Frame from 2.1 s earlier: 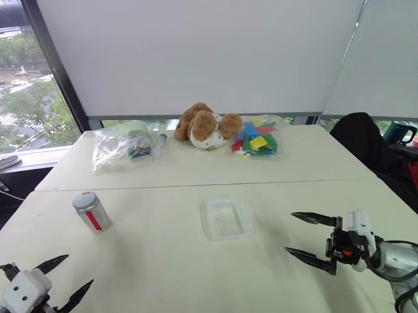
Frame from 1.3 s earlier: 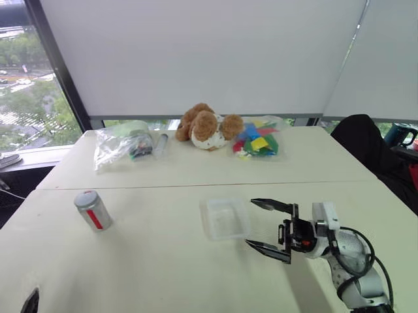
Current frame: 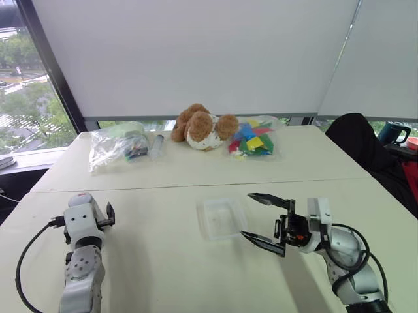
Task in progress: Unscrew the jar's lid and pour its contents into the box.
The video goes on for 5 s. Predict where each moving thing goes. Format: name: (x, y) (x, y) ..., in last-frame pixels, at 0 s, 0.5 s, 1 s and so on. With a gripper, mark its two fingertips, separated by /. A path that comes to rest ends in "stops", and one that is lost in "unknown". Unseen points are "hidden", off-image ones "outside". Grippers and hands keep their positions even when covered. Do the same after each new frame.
silver jar with red label: (89, 215) (135, 216) (179, 221) (197, 223) (203, 221) (205, 237) (195, 222) (201, 225) stops
grey jar lid: (81, 201) (130, 200) (176, 203) (194, 204) (201, 203) (204, 219) (193, 206) (199, 209) stops
left gripper: (71, 205)/(109, 202) (133, 206)/(150, 214) (183, 208)/(195, 226) (200, 210)/(211, 229) (207, 208)/(217, 230) (212, 222)/(219, 251) (199, 208)/(209, 228) (204, 211)/(214, 231) stops
right gripper: (248, 194)/(240, 231) (223, 185)/(215, 219) (197, 181)/(189, 213) (186, 186)/(179, 215) (188, 192)/(189, 216) (190, 207)/(205, 242) (194, 185)/(193, 220) (184, 183)/(176, 215) (184, 186)/(179, 219) (192, 187)/(189, 219) (214, 182)/(212, 210)

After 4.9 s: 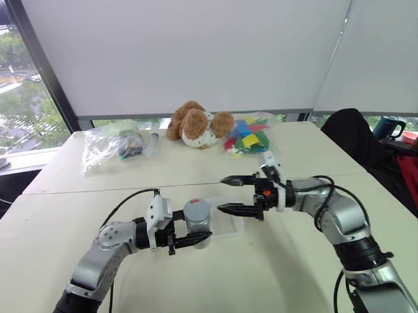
silver jar with red label: (199, 226) (200, 226) (200, 225) (200, 224) (200, 224) (200, 224) (200, 225) (201, 225) (193, 212) (185, 197) (182, 184)
grey jar lid: (197, 209) (198, 209) (198, 208) (199, 207) (199, 208) (203, 200) (210, 189) (217, 177) (259, 188) (288, 206) (314, 221)
left gripper: (202, 212)/(212, 233) (204, 212)/(213, 232) (205, 211)/(215, 231) (205, 210)/(214, 230) (204, 210)/(214, 231) (204, 211)/(214, 231) (204, 211)/(215, 231) (204, 211)/(215, 231) (196, 200)/(207, 219) (188, 188)/(198, 205) (184, 177)/(193, 193)
right gripper: (219, 181)/(217, 207) (193, 186)/(191, 219) (183, 187)/(178, 220) (191, 187)/(188, 218) (200, 189)/(200, 221) (201, 184)/(202, 211) (203, 174)/(205, 195) (206, 165)/(208, 179) (247, 172)/(243, 189) (274, 184)/(267, 206) (283, 196)/(275, 224)

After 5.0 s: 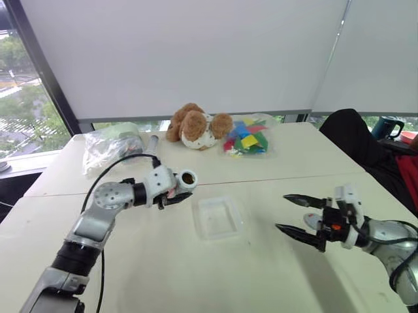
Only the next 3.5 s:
silver jar with red label: (182, 184) (202, 177) (219, 179) (218, 176) (178, 186) (115, 207) (61, 231) (60, 230)
left gripper: (184, 177)/(193, 193) (204, 182)/(209, 166) (226, 179)/(231, 177) (225, 177)/(230, 174) (180, 184)/(190, 181) (109, 201)/(128, 201) (50, 224)/(74, 220) (45, 235)/(76, 233)
right gripper: (283, 196)/(275, 224) (276, 200)/(266, 227) (277, 203)/(266, 229) (274, 201)/(263, 227) (266, 199)/(256, 227) (253, 195)/(246, 228) (250, 201)/(245, 236) (267, 208)/(264, 245)

